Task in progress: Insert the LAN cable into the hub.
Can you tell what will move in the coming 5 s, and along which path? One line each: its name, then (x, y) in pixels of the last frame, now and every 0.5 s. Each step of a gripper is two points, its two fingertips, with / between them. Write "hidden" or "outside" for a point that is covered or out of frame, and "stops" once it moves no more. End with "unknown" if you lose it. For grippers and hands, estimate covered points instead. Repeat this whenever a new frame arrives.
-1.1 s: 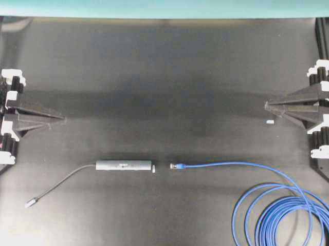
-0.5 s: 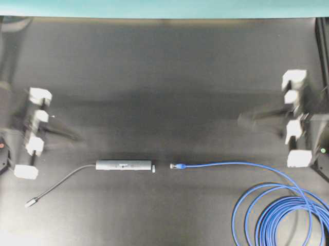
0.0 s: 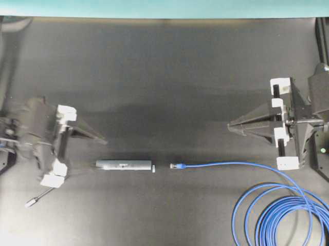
silver USB hub: (124, 165) (124, 165) (124, 165) (124, 165) (124, 164) (125, 164) (125, 163) (125, 163) (124, 164) (126, 163) (129, 160)
blue LAN cable plug: (178, 166) (178, 166) (178, 166) (178, 166) (178, 166) (178, 166) (178, 166) (178, 166) (179, 166) (182, 163) (174, 158)
robot's left gripper: (111, 136)/(107, 165) (125, 141)/(122, 168) (136, 146)/(134, 172) (137, 155)/(136, 172) (141, 160)/(140, 171) (141, 154)/(140, 167) (142, 154)/(141, 166) (141, 154)/(140, 166) (142, 155)/(140, 168) (142, 157)/(141, 169) (149, 153)/(148, 166)
robot's right gripper: (229, 129)/(228, 124) (228, 129)/(228, 124) (228, 125)/(228, 120) (230, 124)/(230, 119) (228, 134)/(228, 130) (198, 170)/(198, 140) (189, 175)/(190, 147) (183, 177)/(185, 152) (183, 172)/(183, 164) (187, 173)/(188, 164) (172, 161)/(173, 152)

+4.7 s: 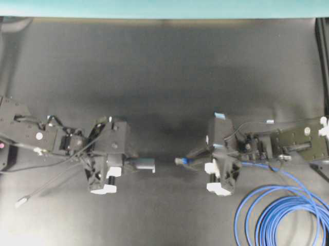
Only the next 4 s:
silver USB hub: (126, 163) (130, 158) (132, 157) (133, 157) (135, 157) (134, 157) (135, 156) (137, 156) (139, 156)
blue LAN cable plug: (183, 161) (168, 156) (169, 158) stops
robot's left gripper: (146, 156)/(145, 168) (149, 152)/(148, 164) (151, 150)/(151, 162) (153, 150)/(153, 163) (155, 151)/(154, 163) (155, 152)/(154, 164) (157, 148)/(156, 160) (161, 149)/(160, 161) (163, 149)/(163, 161)
robot's right gripper: (184, 164)/(184, 156) (169, 161)/(170, 152) (169, 163)/(170, 155) (170, 163)/(170, 155) (171, 163)/(171, 155) (170, 162)/(170, 154) (168, 161)/(168, 152) stops

